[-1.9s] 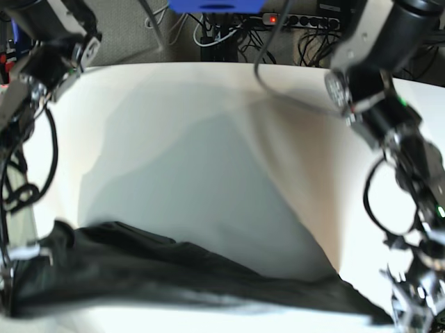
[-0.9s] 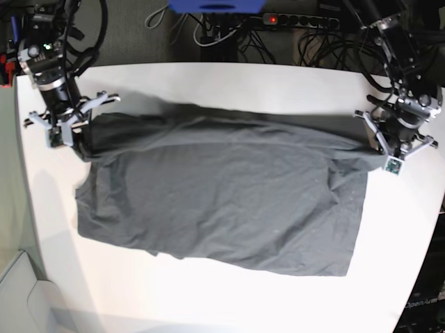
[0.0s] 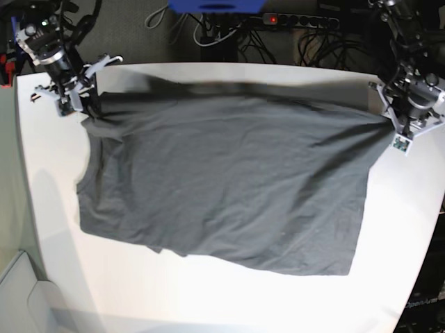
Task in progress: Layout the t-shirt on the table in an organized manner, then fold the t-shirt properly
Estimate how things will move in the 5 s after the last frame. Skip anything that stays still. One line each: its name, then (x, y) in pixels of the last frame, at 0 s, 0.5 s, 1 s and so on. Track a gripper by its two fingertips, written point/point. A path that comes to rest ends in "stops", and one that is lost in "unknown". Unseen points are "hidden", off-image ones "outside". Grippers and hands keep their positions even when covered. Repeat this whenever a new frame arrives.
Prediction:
dark gray t-shirt: (232, 178) (234, 169) (236, 162) (237, 161) (240, 159) (248, 155) (261, 147) (280, 134) (285, 130) stops
robot's left gripper: (404, 120)/(402, 119) (413, 108)/(411, 108) (414, 113)/(394, 99) outside/(430, 134) (345, 187)/(324, 176) (329, 171)/(328, 171) (363, 130)/(362, 129) (369, 121)/(368, 120) (378, 137)/(377, 136) (366, 129)/(365, 129) (366, 129)/(365, 129)
robot's right gripper: (102, 113)/(101, 114) (93, 96)/(92, 97) (87, 93)/(76, 97) (55, 135)/(44, 137) (118, 176)/(112, 179) (120, 158)/(115, 160) (141, 105)/(138, 107) (143, 103)/(140, 105) (145, 105)/(142, 107) (137, 128)/(134, 130) (169, 187)/(159, 199)

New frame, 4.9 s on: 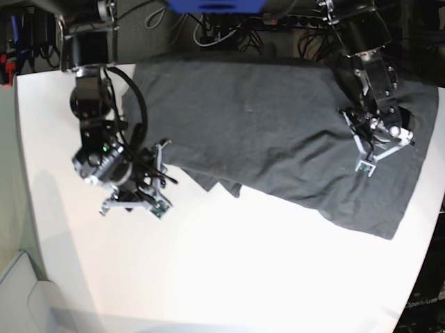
dark gray t-shirt: (285, 130) (285, 130) (285, 130) (285, 131) (281, 134) (278, 137) (278, 137) (278, 137) (277, 139) stops
robot's left gripper: (365, 129)/(365, 129) (366, 129)/(365, 129) (366, 129)/(365, 129) (366, 129)/(365, 129) (366, 129)/(365, 129) (366, 129)/(365, 129) (366, 129)/(365, 129) (366, 131)/(366, 130) (376, 152)/(375, 152) (391, 163)/(367, 153) (414, 175)/(389, 169)
robot's right gripper: (162, 181)/(150, 192) (211, 181)/(201, 193) (218, 174)/(208, 186) (206, 187)/(201, 192) (178, 207)/(171, 213) (142, 240)/(129, 244) (159, 207)/(147, 214) (172, 188)/(171, 188) (169, 198)/(168, 199) (166, 201)/(165, 202) (165, 207)/(164, 207)

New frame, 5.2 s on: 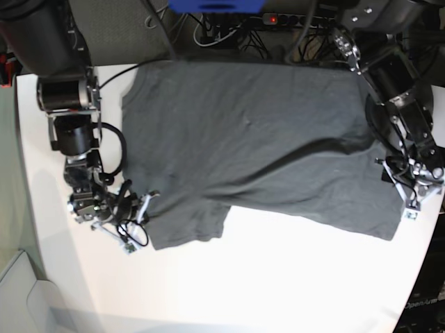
dark gray t-shirt: (273, 141) (269, 141) (269, 141) (265, 144) (232, 150) (224, 151) (223, 152) (220, 155) (217, 159) stops
robot's left gripper: (416, 178)/(392, 172) (417, 178)/(393, 171) (419, 180)/(395, 173) (419, 172)/(395, 165) (424, 177)/(400, 170) (396, 162)/(372, 155) (377, 157)/(353, 150) (366, 174)/(343, 168) (376, 192)/(353, 186) (403, 197)/(378, 191) (374, 150)/(349, 142)
robot's right gripper: (148, 213)/(147, 214) (122, 235)/(121, 235) (153, 173)/(152, 173) (154, 177)/(153, 178) (104, 208)/(103, 208) (99, 214)/(98, 214) (106, 169)/(105, 170) (114, 181)/(114, 181) (102, 193)/(101, 193) (94, 204)/(93, 205) (102, 166)/(102, 167)

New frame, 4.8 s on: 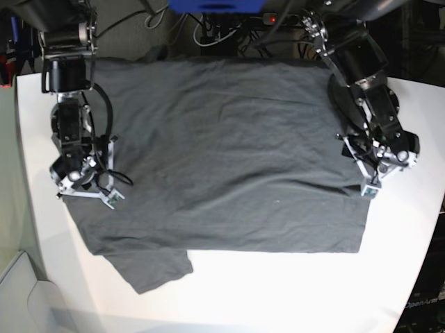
dark gray t-shirt: (217, 160) (216, 162) (215, 164) (215, 165) (214, 166) stops
robot's left gripper: (379, 154)/(354, 147) (365, 162)/(341, 156) (373, 178)/(351, 172) (401, 205)/(376, 199) (347, 236)/(324, 233) (334, 230)/(333, 230) (339, 224)/(339, 224) (359, 257)/(359, 257) (365, 212)/(365, 212) (353, 211)/(352, 211) (358, 220)/(358, 220)
robot's right gripper: (98, 168)/(97, 169) (107, 174)/(106, 175) (108, 185)/(107, 186) (111, 206)/(110, 206) (113, 198)/(112, 199) (112, 194)/(112, 195) (112, 194)/(111, 195) (113, 191)/(113, 192) stops

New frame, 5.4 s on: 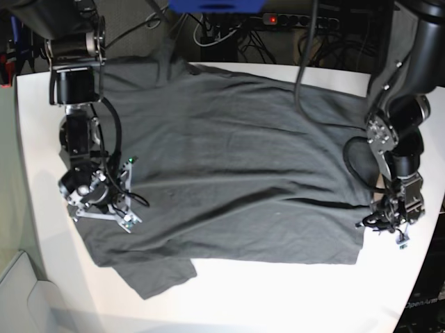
robot's left gripper: (378, 217)/(378, 218) (375, 212)/(375, 212) (377, 171)/(377, 171) (356, 175)/(356, 175) (372, 172)/(372, 172) (393, 185)/(387, 185) (417, 141)/(391, 132) (432, 111)/(399, 103) (431, 99)/(394, 93) (412, 108)/(377, 108) (416, 107)/(387, 117)
robot's right gripper: (122, 193)/(121, 194) (117, 191)/(117, 191) (119, 176)/(119, 176) (130, 180)/(129, 181) (120, 206)/(119, 207) (103, 177)/(98, 182) (85, 134)/(65, 149) (79, 116)/(58, 126) (84, 102)/(63, 112) (90, 94)/(69, 105) (91, 94)/(70, 105)

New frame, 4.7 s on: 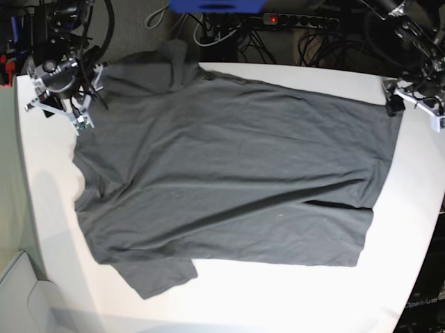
dark gray t-shirt: (222, 172) (222, 172) (222, 172) (223, 172) (223, 171) (223, 171) (223, 171) (223, 171) (222, 175) (219, 185) (215, 191)
robot's left gripper: (423, 106)/(390, 112) (414, 110)/(386, 120) (396, 119)/(383, 123) (392, 120)/(390, 121) (392, 120)/(391, 120) (390, 122)/(389, 122) (390, 122)/(389, 122) (390, 121)/(389, 122) (402, 130)/(400, 131) (401, 143)/(399, 143) (394, 163)/(392, 163)
robot's right gripper: (90, 94)/(69, 105) (91, 94)/(70, 105) (91, 94)/(70, 105) (91, 93)/(70, 104) (103, 82)/(75, 95) (113, 80)/(84, 93) (117, 76)/(89, 88) (113, 86)/(106, 88) (99, 100)/(97, 101) (91, 126)/(89, 127) (91, 137)/(90, 138)

